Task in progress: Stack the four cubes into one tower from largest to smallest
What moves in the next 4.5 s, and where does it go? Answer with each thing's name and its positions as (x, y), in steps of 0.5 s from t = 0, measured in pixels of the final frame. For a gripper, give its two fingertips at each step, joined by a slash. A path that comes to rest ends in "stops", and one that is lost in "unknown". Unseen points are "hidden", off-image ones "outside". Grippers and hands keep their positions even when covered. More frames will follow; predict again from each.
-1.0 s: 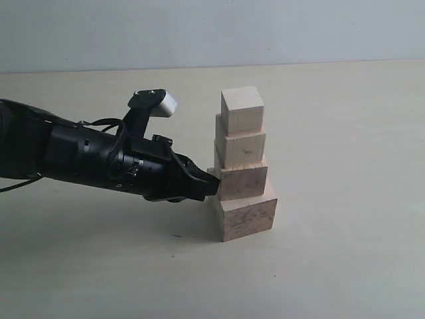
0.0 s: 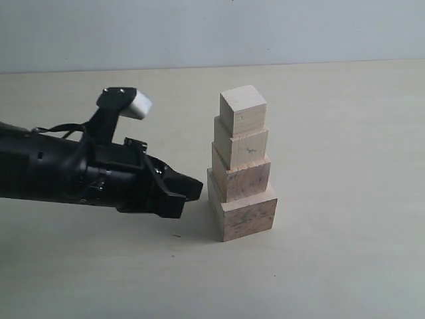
robot's left gripper: (225, 191)/(225, 191) (109, 99)/(110, 99) outside outside outside outside outside stops

